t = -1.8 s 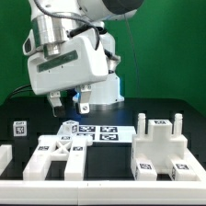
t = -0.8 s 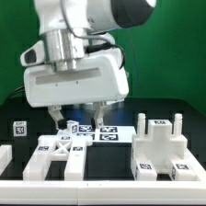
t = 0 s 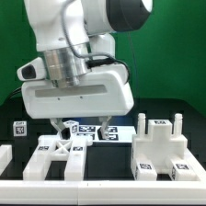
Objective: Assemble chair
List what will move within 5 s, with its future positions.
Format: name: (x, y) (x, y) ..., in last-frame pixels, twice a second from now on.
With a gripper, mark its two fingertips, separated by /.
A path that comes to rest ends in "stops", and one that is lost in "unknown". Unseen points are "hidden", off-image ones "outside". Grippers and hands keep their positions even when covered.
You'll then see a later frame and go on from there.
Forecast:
white chair backrest: (57, 157) (57, 157) (57, 157) (57, 157) (57, 157) (59, 151) (74, 115) (108, 102) (135, 97) (147, 100) (157, 104)
gripper: (69, 139)/(101, 138) (72, 142)/(106, 140) (64, 153)/(99, 151) (58, 163)/(93, 161) (61, 168)/(90, 166) (70, 165)/(85, 164) (82, 120)/(98, 118) (131, 105)/(147, 104) (141, 102)/(157, 102) (168, 102)/(183, 101) (170, 109)/(185, 109)

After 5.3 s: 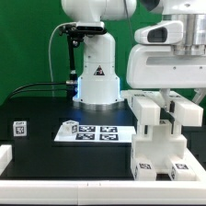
white chair backrest: (162, 107) (161, 112) (161, 118) (153, 127) (150, 130) stops
white chair seat with legs: (161, 151) (161, 151) (161, 152) (152, 152) (149, 152) stops
gripper: (174, 111)/(190, 111) (172, 117)/(187, 117) (173, 123)/(188, 123) (165, 124)/(191, 124) (160, 124)/(195, 124) (161, 124)/(196, 123) (154, 103)/(190, 102) (151, 97)/(188, 96) (107, 89)/(143, 87) (105, 91)/(141, 89) (71, 94)/(107, 91)

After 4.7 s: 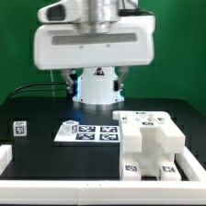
gripper: (82, 92)/(118, 90) (71, 94)/(107, 92) (55, 100)/(88, 99) (49, 104)/(80, 103) (41, 103)/(70, 103) (27, 115)/(57, 113) (18, 118)/(48, 117) outside/(28, 119) (3, 126)/(30, 124) (3, 128)/(29, 127) (13, 128)/(24, 127)

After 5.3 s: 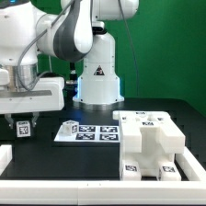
white cube nut: (24, 129) (30, 130) (45, 135) (47, 138) (48, 139) (47, 139) (47, 139) (47, 139) (47, 139) (47, 139) (45, 139)
gripper: (17, 128)/(29, 127) (22, 128)/(34, 128) (40, 134)/(52, 134) (41, 135)/(53, 135) (38, 136)/(58, 136) (37, 135)/(65, 134) (41, 136)/(69, 133) (32, 136)/(59, 135) (30, 134)/(55, 136) (35, 133)/(58, 138) (40, 136)/(52, 138)

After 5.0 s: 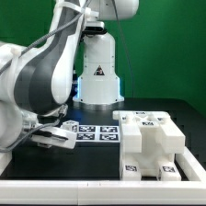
white chair seat with legs: (149, 152) (149, 152) (149, 152) (149, 152) (149, 152) (149, 152) (149, 152) (149, 152) (149, 152) (150, 152) (154, 152)
white cube nut: (45, 139) (49, 128) (59, 110) (101, 86) (128, 87) (155, 88) (165, 97) (166, 105) (168, 107) (168, 109) (170, 109)
gripper: (40, 136)/(52, 138) (46, 118)/(57, 119) (44, 113)/(57, 113) (96, 82)/(111, 81) (101, 83)/(116, 83) (159, 89)/(175, 87) (162, 100)/(178, 100) (158, 106)/(174, 105) (160, 107)/(176, 107) (159, 108)/(175, 108) (157, 107)/(173, 107)

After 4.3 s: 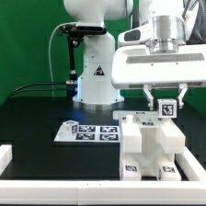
white chair backrest: (150, 130) (152, 130) (154, 130) (155, 131) (157, 132) stops
white chair seat with legs: (149, 152) (152, 152) (155, 152) (157, 153) (157, 154) stops
white cube nut: (167, 108) (169, 109) (171, 109) (173, 110) (174, 112) (175, 113) (174, 113) (174, 113) (176, 113) stops
gripper: (159, 108)/(175, 108) (158, 106)/(174, 106) (163, 108)/(179, 108) (161, 111)/(177, 111) (166, 113)/(182, 113) (165, 113)/(185, 113) (157, 113)/(193, 113) (158, 110)/(194, 109) (173, 101)/outside (162, 97)/(199, 95) (157, 101)/(195, 101)

